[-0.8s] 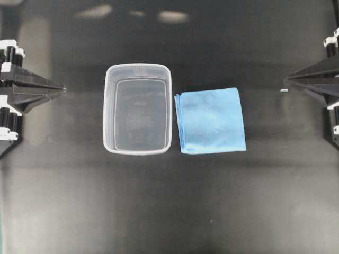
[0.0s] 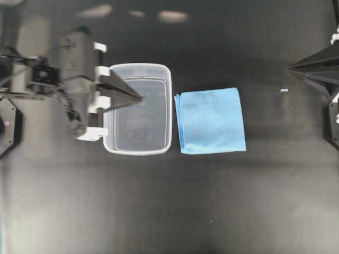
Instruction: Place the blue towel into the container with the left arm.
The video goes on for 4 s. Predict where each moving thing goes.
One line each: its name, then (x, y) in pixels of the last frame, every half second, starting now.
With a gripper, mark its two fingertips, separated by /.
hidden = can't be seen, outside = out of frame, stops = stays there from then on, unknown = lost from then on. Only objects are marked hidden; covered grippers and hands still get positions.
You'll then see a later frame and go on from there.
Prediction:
blue towel: (211, 121) (211, 121) (211, 121) (212, 122) (217, 123) (222, 125) (205, 121) (171, 113) (143, 106)
left gripper: (144, 98)/(143, 101) (164, 98)/(165, 113) (185, 98)/(187, 126) (202, 98)/(205, 135) (199, 105)/(201, 129) (197, 111)/(198, 123) (177, 110)/(177, 116) (143, 104)/(144, 110) (116, 99)/(116, 105)
right gripper: (287, 68)/(286, 71) (289, 60)/(288, 74) (292, 53)/(291, 77) (294, 46)/(293, 79) (296, 46)/(296, 78) (297, 45)/(298, 77) (298, 45)/(300, 77) stops

